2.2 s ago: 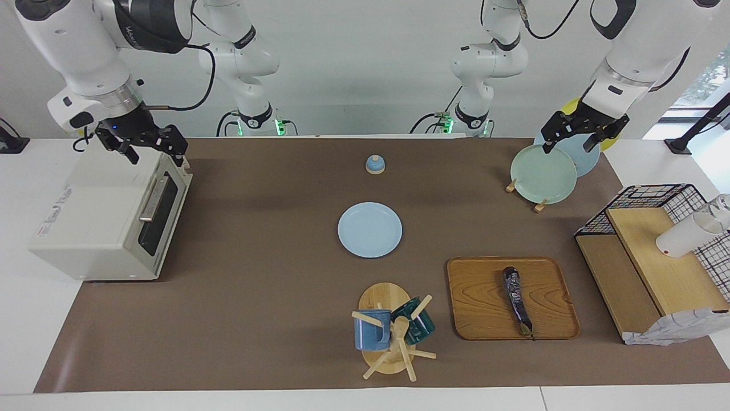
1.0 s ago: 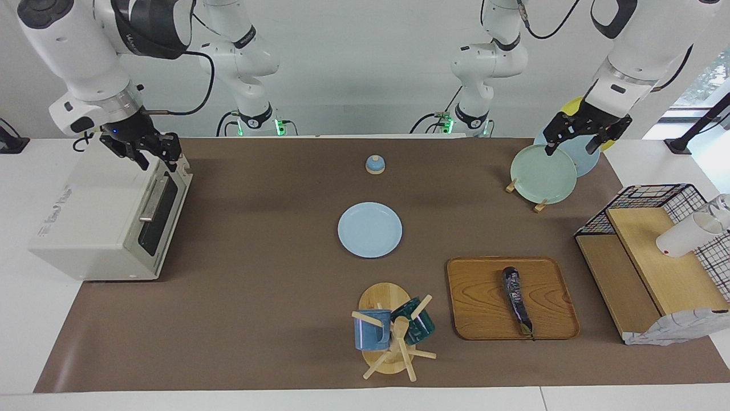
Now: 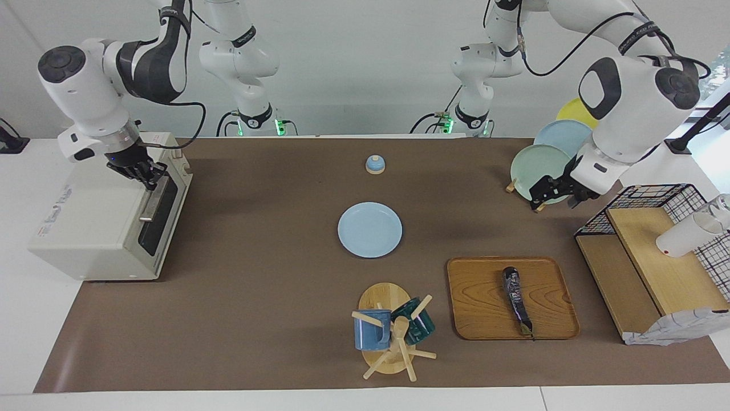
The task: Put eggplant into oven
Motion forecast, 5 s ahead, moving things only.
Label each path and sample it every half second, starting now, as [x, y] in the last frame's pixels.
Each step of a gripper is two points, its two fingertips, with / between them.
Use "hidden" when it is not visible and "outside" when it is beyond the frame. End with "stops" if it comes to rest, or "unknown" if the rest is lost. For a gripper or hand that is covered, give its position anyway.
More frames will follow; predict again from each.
purple eggplant: [517, 299] [517, 299] [517, 299] [517, 299] [517, 299] [517, 299] [517, 299] [520, 286] [517, 256] [494, 241] [443, 227]
oven door with glass window: [161, 213] [161, 213] [161, 213] [162, 214] [173, 217] [186, 225] [189, 227] [191, 228] [193, 230] stops
robot's left gripper: [536, 205]/[571, 204] [518, 249]/[551, 247] [500, 282]/[532, 281] [501, 288]/[534, 287] [498, 286]/[530, 286] [503, 287]/[522, 287] [506, 288]/[519, 288] [506, 270]/[520, 270] [493, 226]/[507, 227] [473, 220]/[488, 220] [422, 209]/[437, 209]
robot's right gripper: [152, 187]/[152, 187] [153, 193]/[154, 193] [156, 194]/[156, 195] [171, 197]/[172, 197] [200, 207]/[200, 207] [218, 220]/[218, 220] [220, 221]/[220, 221] [223, 223]/[223, 223] [229, 229]/[229, 229] [235, 235]/[235, 235] [266, 234]/[266, 234]

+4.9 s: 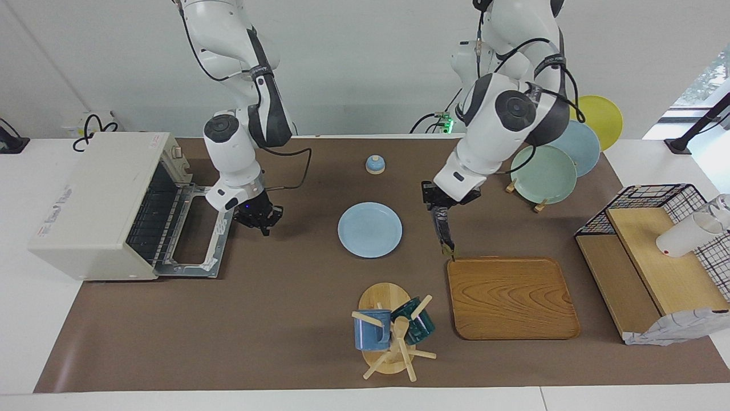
purple eggplant: [443, 227] [408, 225] [372, 224] [370, 227] [368, 229] [367, 228] [367, 228] [367, 228] [369, 229] [361, 231] [318, 231]
light blue plate: [370, 229] [370, 229] [370, 229] [370, 229] [370, 229] [370, 229] [370, 229] [370, 229] [370, 230] [361, 233] [319, 233]
robot's left gripper: [432, 209]/[447, 210] [378, 204]/[391, 205] [359, 214]/[371, 214] [357, 214]/[376, 215] [357, 214]/[386, 215] [411, 226]/[441, 227] [459, 232]/[489, 236] [492, 231]/[522, 237] [514, 229]/[545, 235] [538, 230]/[570, 235] [553, 229]/[586, 233]
robot's right gripper: [265, 234]/[266, 234] [258, 233]/[267, 233] [246, 233]/[262, 232] [242, 234]/[263, 232] [260, 233]/[287, 231] [274, 230]/[309, 228] [362, 235]/[395, 237] [396, 227]/[425, 227] [395, 237]/[412, 237] [395, 235]/[397, 235] [332, 237]/[332, 238]

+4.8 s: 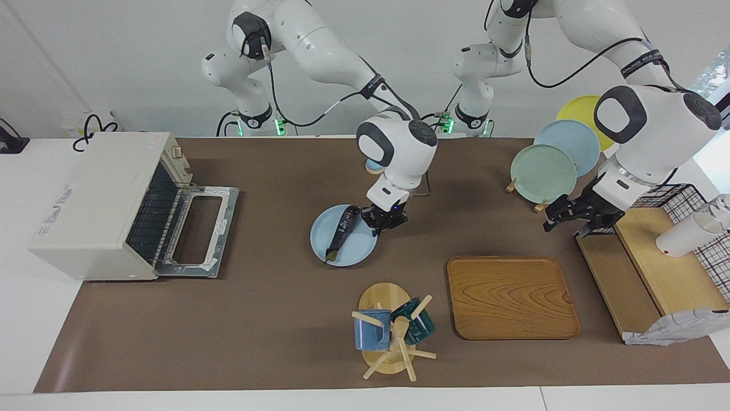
purple eggplant: [342, 233] [283, 229] [225, 224] [167, 220] [157, 221] [153, 222] [156, 221] stops
light blue plate: [343, 235] [286, 229] [229, 224] [173, 218] [162, 220] stops
robot's left gripper: [550, 229]/[583, 234] [554, 228]/[587, 232] [553, 226]/[588, 230] [549, 223]/[584, 227] [544, 210]/[580, 215] [540, 174]/[578, 177] [538, 150]/[576, 150] [543, 152]/[580, 151] [543, 156]/[580, 154] [550, 155]/[587, 152] [552, 155]/[589, 152]
robot's right gripper: [364, 236]/[365, 236] [279, 236]/[280, 236] [230, 220]/[231, 221] [206, 219]/[207, 219] [189, 219]/[191, 219] [182, 220]/[192, 221] [197, 219]/[212, 220] [239, 234]/[243, 234] [242, 233]/[245, 234] [234, 231]/[238, 232] [229, 229]/[232, 229]

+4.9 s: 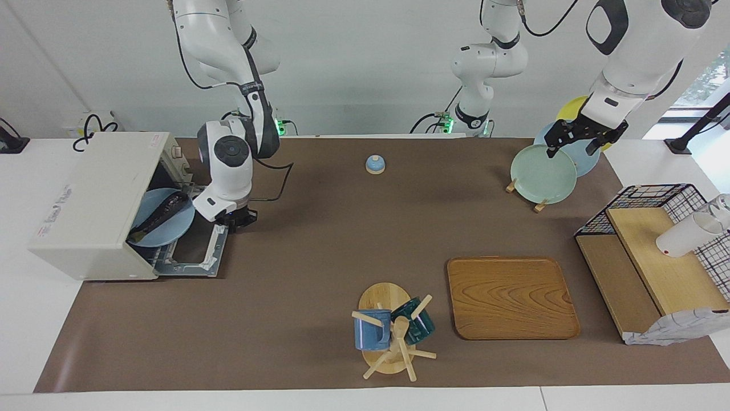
light blue plate: [161, 218] [149, 216] [138, 216] stops
oven door with glass window: [197, 231] [185, 224] [169, 216] [165, 214] stops
robot's right gripper: [230, 230]/[233, 230] [212, 217]/[216, 217] [179, 204]/[185, 204] [163, 200]/[170, 200] [148, 197]/[157, 197] [150, 190]/[173, 189] [135, 161]/[177, 160] [119, 154]/[161, 154] [116, 150]/[160, 150] [130, 149]/[172, 147] [135, 153]/[176, 150]

